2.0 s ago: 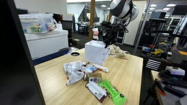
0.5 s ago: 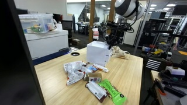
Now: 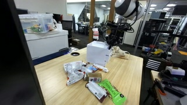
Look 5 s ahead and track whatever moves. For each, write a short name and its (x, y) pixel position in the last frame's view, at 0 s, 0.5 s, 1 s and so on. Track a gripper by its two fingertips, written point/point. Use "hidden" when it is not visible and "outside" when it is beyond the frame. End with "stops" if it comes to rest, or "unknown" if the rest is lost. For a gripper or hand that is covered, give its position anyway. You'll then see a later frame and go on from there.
white drawer cabinet: (99, 53) (99, 53) (99, 53) (100, 54) (100, 54) (101, 54) stops
white drawer: (102, 48) (102, 48) (104, 49) (105, 49) (106, 49) (107, 49) (109, 49) (111, 50) (114, 50) (117, 51) (117, 51)
gripper: (109, 50)/(109, 50) (110, 50)/(110, 50) (112, 50)/(112, 50) (113, 51)/(113, 51) (113, 51)/(113, 50) (114, 50)/(114, 50) (115, 50)/(115, 50) (116, 51)/(116, 51) (118, 53)/(118, 53) (122, 53)/(122, 53) (118, 46)/(118, 45)

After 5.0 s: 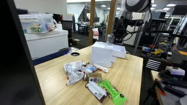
gripper: (118, 46)/(118, 45) (110, 36)/(110, 36) (104, 42)/(104, 42) (108, 54)/(107, 54) (113, 57)/(109, 59) (112, 55)/(107, 59) (113, 55)/(107, 59) (112, 54)/(106, 59) (112, 57)/(105, 61) (110, 61)/(103, 65) (107, 63)/(101, 67)

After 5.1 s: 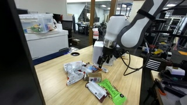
white and orange snack bar: (101, 68) (101, 68) (101, 68) (101, 68) (101, 68) (101, 68) (105, 66) (108, 64) (109, 60) (111, 55) (113, 51)
gripper: (107, 63)/(100, 68) (106, 64)/(99, 68) (105, 66)/(97, 70) (105, 67)/(97, 71) (103, 68)/(98, 71) (102, 68)/(99, 70) (108, 69)/(105, 70) (110, 65)/(106, 67) (112, 61)/(109, 62) (113, 56)/(110, 57) (115, 52)/(111, 52)

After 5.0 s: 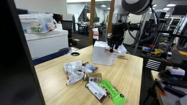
white and orange snack bar: (113, 51) (117, 47) (122, 43) (124, 43) (125, 45) (124, 46) (123, 45) (121, 45) (119, 45) (117, 46) (117, 48)
gripper: (115, 52)/(111, 52) (120, 48)/(116, 48) (124, 45)/(120, 45) (127, 45)/(123, 45) (128, 47)/(123, 46) (127, 48)/(123, 47) (126, 46)/(122, 46) (123, 45)/(119, 44) (121, 46)/(116, 46) (122, 47)/(115, 47) (123, 45)/(114, 45)

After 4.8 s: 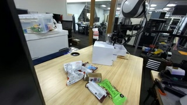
white drawer: (118, 50) (118, 50) (118, 50) (118, 50) (118, 50) (118, 50) (118, 50) (118, 50) (118, 50) (118, 50) (114, 49)
gripper: (124, 46)/(114, 46) (122, 44)/(114, 43) (124, 47)/(121, 47) (130, 48)/(130, 48) (133, 50)/(133, 50) (134, 49)/(134, 49) (132, 50)/(132, 50) (130, 51)/(130, 51) (128, 50)/(128, 50) (125, 49)/(125, 49) (122, 48)/(121, 48)

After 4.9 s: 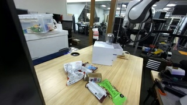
white drawer: (115, 49) (112, 48) (109, 48) (105, 47) (102, 47) stops
clear jar: (110, 39) (110, 39) (108, 38) (106, 38) stops
gripper: (122, 49)/(122, 49) (118, 47)/(118, 47) (116, 46)/(116, 46) (112, 46)/(112, 46) (109, 46)/(109, 46) (110, 46)/(109, 46) (111, 47)/(111, 47) (112, 46)/(112, 46) (114, 42)/(114, 42) (118, 39)/(118, 39) (118, 33)/(116, 32)

